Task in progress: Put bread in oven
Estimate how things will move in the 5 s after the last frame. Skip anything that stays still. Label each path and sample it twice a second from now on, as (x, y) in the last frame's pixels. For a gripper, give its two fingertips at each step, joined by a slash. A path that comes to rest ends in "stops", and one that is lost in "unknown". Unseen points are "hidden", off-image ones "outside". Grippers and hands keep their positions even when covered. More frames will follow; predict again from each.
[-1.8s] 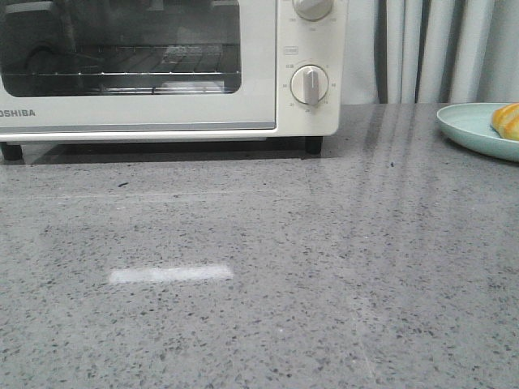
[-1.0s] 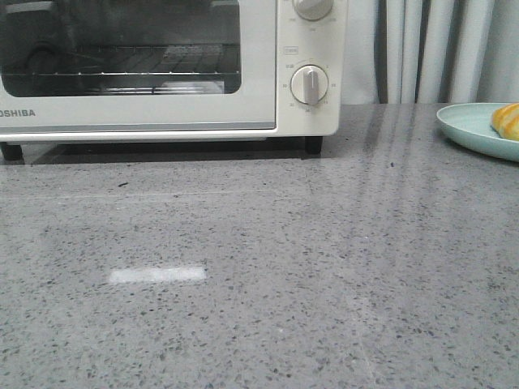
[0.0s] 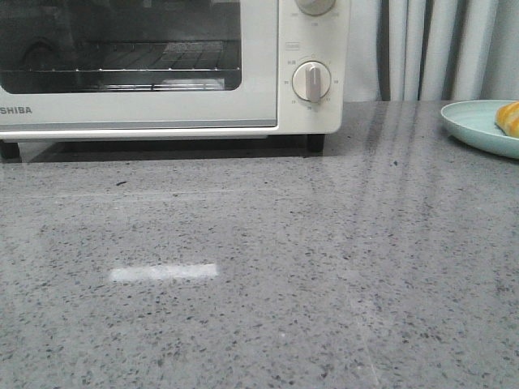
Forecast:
oven door with glass window: (131, 58) (131, 58) (131, 58) (131, 58) (130, 60) (129, 104) (130, 168) stops

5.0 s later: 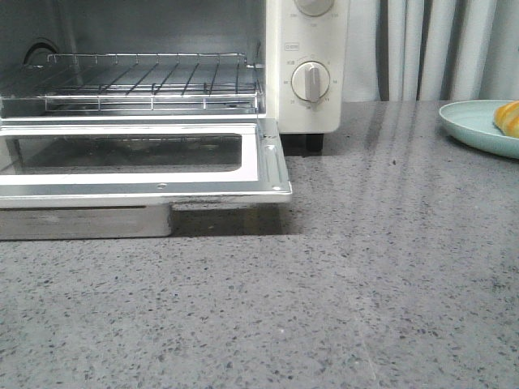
golden croissant: (514, 121) (514, 121) (509, 119) (379, 88) (217, 49) (55, 10) (84, 30) (107, 53) (108, 59) stops
right gripper: outside (509, 105)/(517, 104) (502, 104)/(517, 102) (386, 85)/(406, 79) (243, 61)/(266, 49) (100, 37)/(126, 20) (113, 51)/(155, 35) (126, 64)/(192, 47) outside outside outside

